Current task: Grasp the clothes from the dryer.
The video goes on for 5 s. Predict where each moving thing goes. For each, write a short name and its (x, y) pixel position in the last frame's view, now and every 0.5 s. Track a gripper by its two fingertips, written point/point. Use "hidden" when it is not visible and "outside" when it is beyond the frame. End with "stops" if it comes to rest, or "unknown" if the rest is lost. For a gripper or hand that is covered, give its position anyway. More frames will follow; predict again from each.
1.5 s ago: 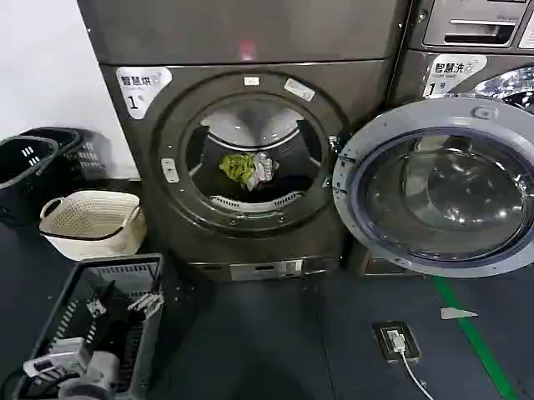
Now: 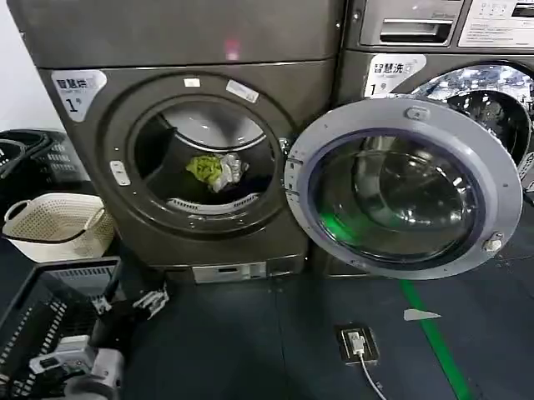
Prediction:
dark blue garment: (253, 186) (246, 188) (238, 191) (232, 194) (229, 204) (227, 214) (224, 223) (221, 227) stops
robot's left gripper: (122, 274)/(158, 269) (125, 274)/(160, 269) (126, 270)/(162, 265) (128, 268)/(164, 264) (129, 266)/(165, 263) (129, 268)/(165, 264) (129, 266)/(165, 263) (141, 236)/(175, 234) (160, 199)/(189, 198) (180, 178)/(205, 178) (187, 164)/(211, 163)

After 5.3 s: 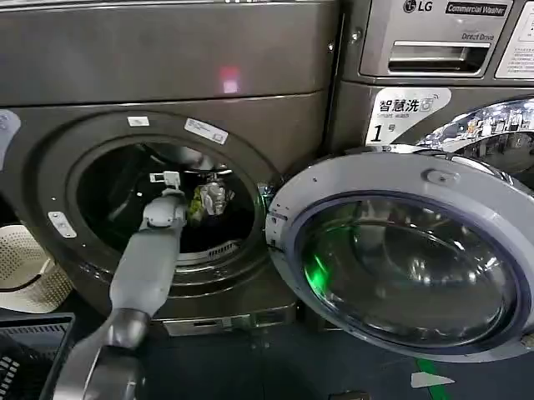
dark blue garment: (220, 227) (220, 227) (220, 227) (220, 227) (220, 227) (223, 228) (223, 228) (221, 224) (224, 211) (213, 188) (202, 182)
robot's left gripper: (191, 163)/(214, 164) (217, 172)/(236, 180) (232, 196)/(244, 212) (219, 220)/(223, 240) (218, 234)/(219, 255) (221, 248)/(221, 248) (224, 243)/(224, 243) (245, 220)/(245, 220) (244, 185)/(244, 185) (223, 152)/(223, 152) (192, 155)/(192, 155)

